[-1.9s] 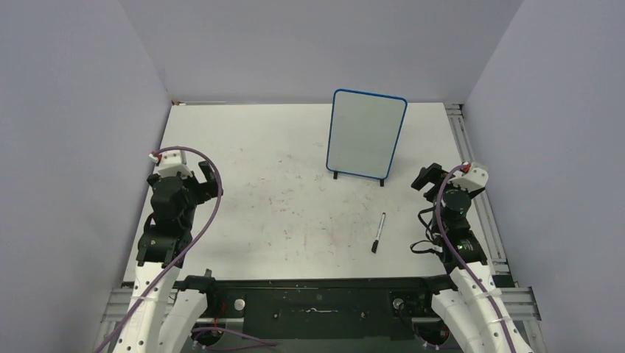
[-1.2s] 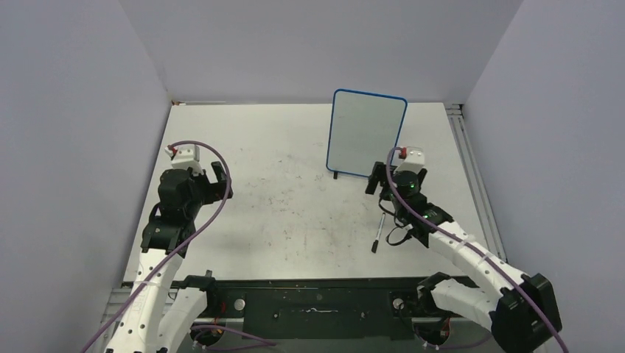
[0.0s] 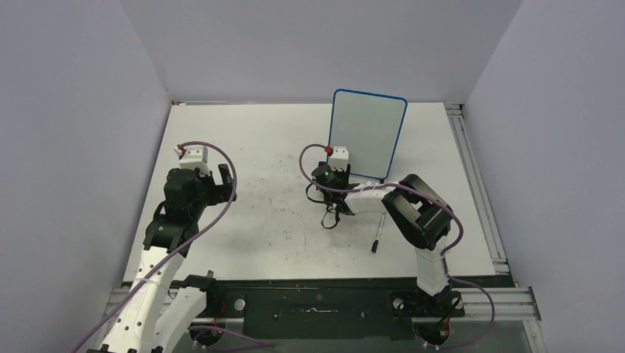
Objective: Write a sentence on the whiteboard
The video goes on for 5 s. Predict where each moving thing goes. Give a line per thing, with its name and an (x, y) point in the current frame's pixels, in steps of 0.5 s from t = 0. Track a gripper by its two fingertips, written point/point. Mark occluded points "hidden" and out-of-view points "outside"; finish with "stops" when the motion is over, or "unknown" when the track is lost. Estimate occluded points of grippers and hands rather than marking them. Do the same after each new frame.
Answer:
blue-framed whiteboard: (366, 135) (366, 135) (366, 134) (361, 140) (340, 156) (318, 175) (311, 181) stops
robot's right gripper: (325, 178)/(338, 179) (331, 174)/(341, 175) (335, 172)/(340, 172) (332, 179)/(336, 179) (317, 202)/(322, 201) (301, 225)/(305, 223) (286, 239)/(305, 230) (302, 247)/(327, 236) (350, 217)/(374, 217) (382, 217)/(397, 221) (382, 219)/(394, 222)

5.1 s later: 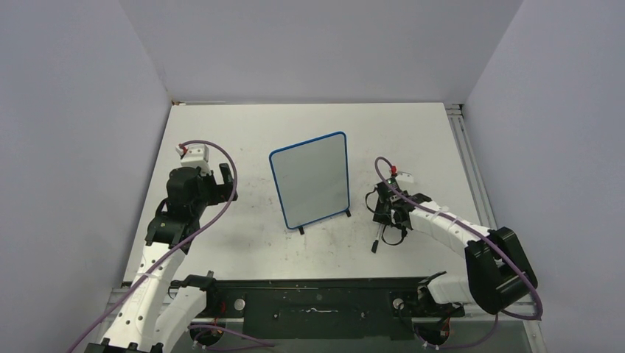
white marker pen: (379, 231) (379, 231) (378, 229) (360, 208) (344, 191) (334, 179) (334, 178) (328, 180) (324, 202) (325, 227) (323, 235)
black marker cap: (375, 247) (375, 247) (374, 245) (357, 228) (340, 212) (329, 202) (328, 201) (321, 202) (311, 220) (307, 241) (305, 246)
robot's left gripper: (202, 184)/(234, 181) (204, 184)/(236, 182) (208, 184)/(240, 183) (246, 176)/(270, 184) (313, 201)/(332, 216) (323, 201)/(334, 207) (328, 201)/(331, 202) (323, 202)/(325, 203) (309, 228)/(310, 230) (307, 242)/(308, 244) (305, 247)/(306, 249)
robot's right gripper: (380, 218)/(391, 221) (380, 220)/(385, 221) (379, 218)/(383, 219) (366, 192)/(370, 192) (342, 173)/(344, 173) (336, 165)/(338, 164) (336, 164)/(338, 163) (334, 169)/(346, 167) (333, 182)/(357, 174) (321, 222)/(330, 214) (321, 231)/(325, 227)

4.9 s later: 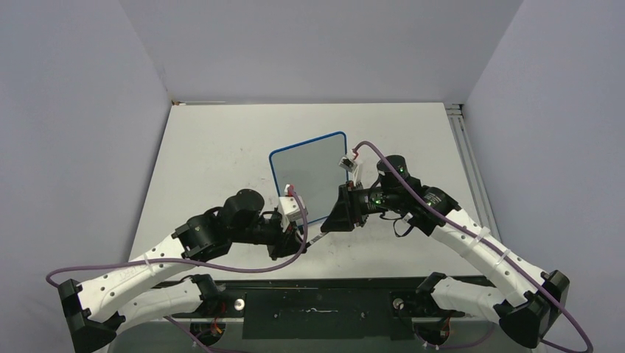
white marker pen: (323, 234) (321, 237) (322, 241) (321, 227) (324, 224) (326, 225) (331, 220) (338, 214) (346, 204) stops
black marker cap: (306, 246) (305, 249) (305, 252) (303, 236) (305, 233) (307, 234) (305, 238) (294, 244) (281, 236) hidden hidden
robot's left gripper: (305, 246)/(306, 249) (305, 248)/(306, 251) (305, 251)/(306, 254) (301, 226)/(310, 248) (307, 236)/(310, 247) (310, 243)/(310, 247) (307, 238)/(308, 242) (297, 245)/(298, 249) (283, 235)/(285, 236) (264, 241)/(267, 240) (259, 245)/(263, 244)
robot's right gripper: (322, 229)/(326, 225) (320, 236)/(323, 233) (321, 239)/(322, 237) (324, 225)/(326, 223) (325, 224)/(326, 222) (324, 228)/(325, 226) (336, 217)/(337, 216) (344, 209)/(344, 207) (353, 198)/(355, 196) stops

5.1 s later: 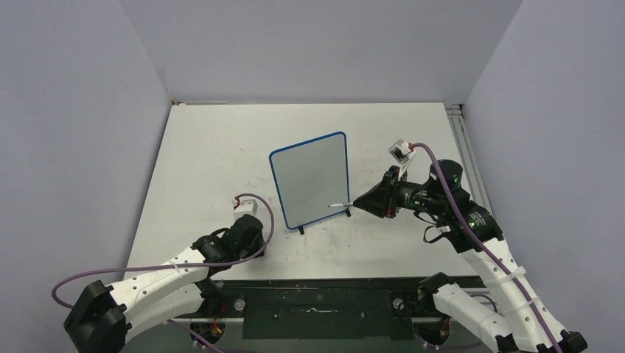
white marker pen: (351, 204) (349, 205) (342, 215) (324, 239) (321, 242) (320, 242) (319, 243) (318, 245) (317, 247) (319, 244) (324, 237)
robot's left gripper: (257, 245)/(264, 245) (250, 239)/(267, 237) (266, 217)/(284, 228) (303, 231)/(314, 253) (312, 238)/(317, 253) (316, 245)/(318, 253) (316, 250)/(317, 253) (314, 252)/(315, 255) (314, 253)/(314, 256) (314, 253)/(314, 256) (298, 222)/(309, 248)
robot's right gripper: (355, 202)/(357, 199) (355, 202)/(357, 199) (345, 211)/(347, 209) (327, 235)/(329, 232) (322, 239)/(323, 236) (320, 241)/(321, 239) (319, 243)/(321, 240) (316, 248)/(318, 243) (314, 253)/(316, 248) (315, 250)/(316, 248) (321, 241)/(322, 238)

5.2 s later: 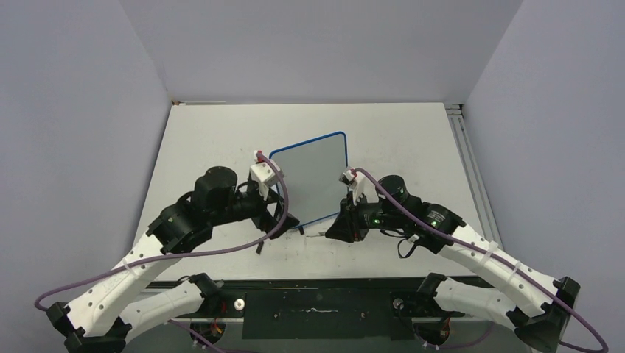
white marker pen: (326, 234) (333, 211) (319, 192) (307, 180) (303, 175) (300, 173) (298, 173) (297, 172) (297, 177) (301, 188) (305, 188)
robot's left gripper: (282, 198)/(299, 220) (244, 159)/(269, 168) (260, 149)/(276, 159) (269, 151)/(277, 157) (274, 157)/(277, 159) (277, 161)/(278, 163) stops
robot's right gripper: (326, 234)/(328, 231) (334, 211)/(337, 209) (316, 190)/(319, 188) (307, 182)/(310, 179) (302, 176)/(305, 173) (300, 176)/(303, 173) (300, 174)/(303, 172) (298, 174)/(302, 171) (297, 174)/(301, 171) (301, 196)/(305, 194) (304, 188)/(308, 185)

